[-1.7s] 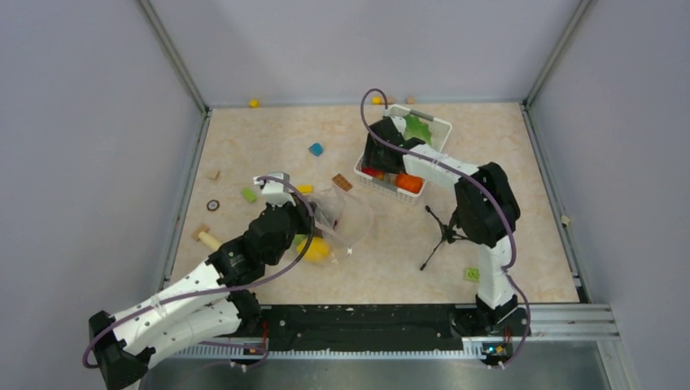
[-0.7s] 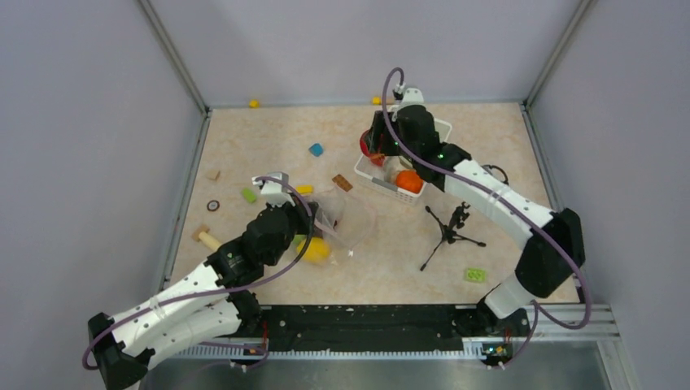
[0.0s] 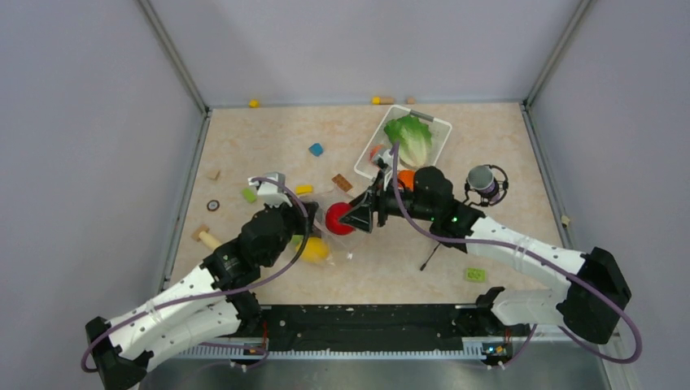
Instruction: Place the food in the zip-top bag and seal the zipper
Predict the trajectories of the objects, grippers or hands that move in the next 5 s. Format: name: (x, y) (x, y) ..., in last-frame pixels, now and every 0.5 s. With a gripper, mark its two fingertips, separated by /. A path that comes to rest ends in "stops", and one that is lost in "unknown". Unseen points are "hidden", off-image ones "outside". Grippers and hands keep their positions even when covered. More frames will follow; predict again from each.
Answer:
red round fruit: (340, 218) (336, 210) (336, 217) (333, 234) (329, 240) stops
left gripper: (316, 204)/(318, 208) (317, 207)/(318, 211) (314, 208)/(315, 212) (313, 208)/(314, 212) (305, 206)/(306, 210) stops
right gripper: (349, 205)/(341, 222) (346, 199)/(335, 215) (347, 204)/(333, 218) (349, 202)/(328, 221) (357, 190)/(333, 207) (361, 170)/(369, 177) (364, 162)/(384, 164) (364, 162)/(383, 164) (365, 159)/(383, 163) (374, 159)/(385, 162) (381, 158)/(388, 161)

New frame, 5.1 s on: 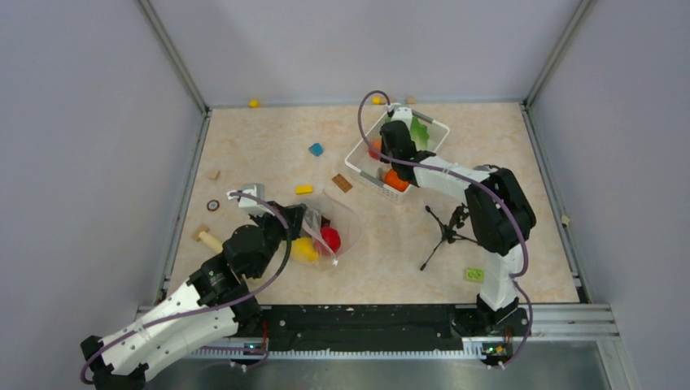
white mushroom: (386, 168) (389, 164) (383, 146) (352, 179) (340, 198) (339, 199) (342, 193) (334, 208) (333, 228) (332, 240) (330, 242)
right gripper: (382, 158)/(389, 161) (390, 147)/(397, 150) (388, 120)/(394, 131) (350, 156)/(352, 163) (333, 178)/(333, 186) (333, 178)/(332, 186) (343, 166)/(342, 173) (339, 179)/(337, 186) (335, 201)/(333, 208) (325, 209)/(317, 219) (344, 201)/(320, 222)

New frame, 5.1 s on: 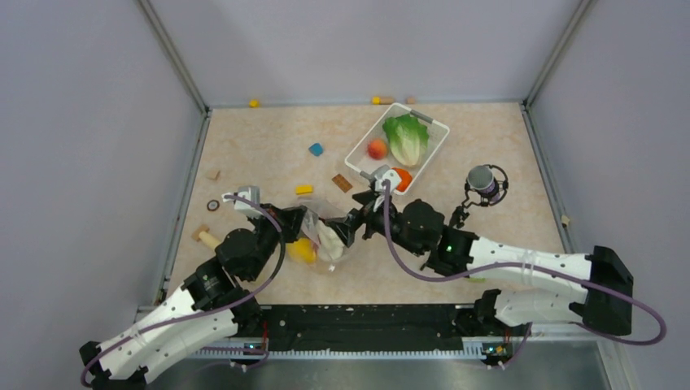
small orange pumpkin: (399, 180) hidden (398, 180) (398, 180) (396, 180) (394, 177) (385, 170) (336, 205) (330, 216) (330, 227) (337, 236)
right gripper: (353, 197)/(323, 222) (355, 178)/(377, 176) (365, 170)/(389, 175) (375, 172)/(402, 175) (375, 176)/(402, 180) (378, 176)/(402, 179) (372, 169)/(392, 177) (333, 190)/(319, 212) (329, 201)/(310, 221) (326, 210)/(306, 223) (334, 202)/(307, 223)

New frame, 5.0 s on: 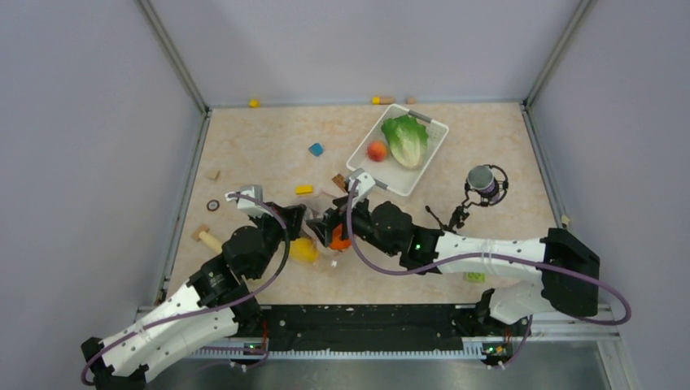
small orange pumpkin: (337, 237) (339, 238) (339, 238) (339, 236) (337, 236) (335, 237) (333, 238) (331, 239) (329, 241) stops
light wooden cylinder: (211, 242) (211, 242) (211, 242) (211, 242) (210, 243) (208, 244) (206, 246) (204, 247) (202, 248) stops
right gripper: (334, 201)/(307, 223) (352, 196)/(325, 213) (369, 212)/(352, 226) (369, 214)/(358, 225) (367, 210)/(359, 218) (369, 204)/(362, 212) (370, 198)/(366, 206) (371, 192)/(369, 200) (372, 186)/(372, 194) (374, 179)/(376, 187) (375, 173)/(379, 181)

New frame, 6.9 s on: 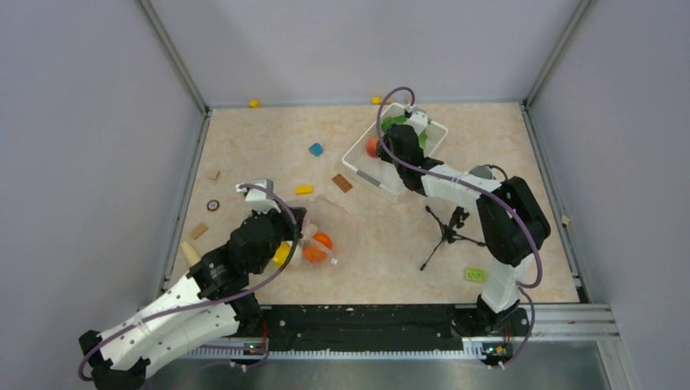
white mushroom: (309, 238) (309, 238) (309, 238) (309, 238) (309, 238) (309, 238) (309, 238) (307, 240) (301, 247) (296, 253) (294, 253)
peach: (375, 147) (374, 147) (375, 148) (376, 146) (376, 145) (374, 149) (354, 189) (340, 214) (328, 218) (318, 218) (315, 222)
right gripper: (379, 151)/(391, 158) (366, 150)/(381, 158) (364, 147)/(379, 156) (365, 146)/(380, 154) (369, 149)/(383, 149) (372, 152)/(382, 148) (363, 188)/(355, 195) (354, 210)/(338, 224) (340, 211)/(323, 225) (326, 207)/(313, 223) (334, 208)/(316, 227)

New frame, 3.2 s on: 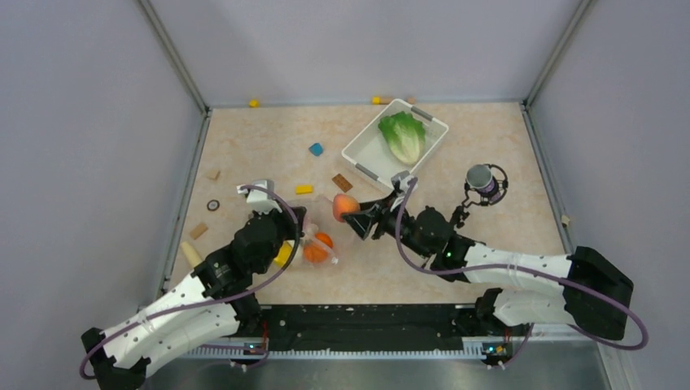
white mushroom: (308, 238) (305, 241) (297, 251) stops
peach: (345, 207) (335, 220) (322, 217) (316, 220) (314, 224) (313, 227) (313, 227) (316, 227) (322, 228) (319, 228) (316, 228)
right gripper: (359, 204)/(343, 217) (350, 215)/(333, 230) (331, 208)/(315, 221) (329, 207)/(314, 224) (338, 208)/(317, 228) (348, 204)/(330, 223) (370, 171)/(392, 168) (369, 150)/(392, 107) (371, 143)/(390, 102) (380, 136)/(398, 108) (388, 129)/(405, 114)

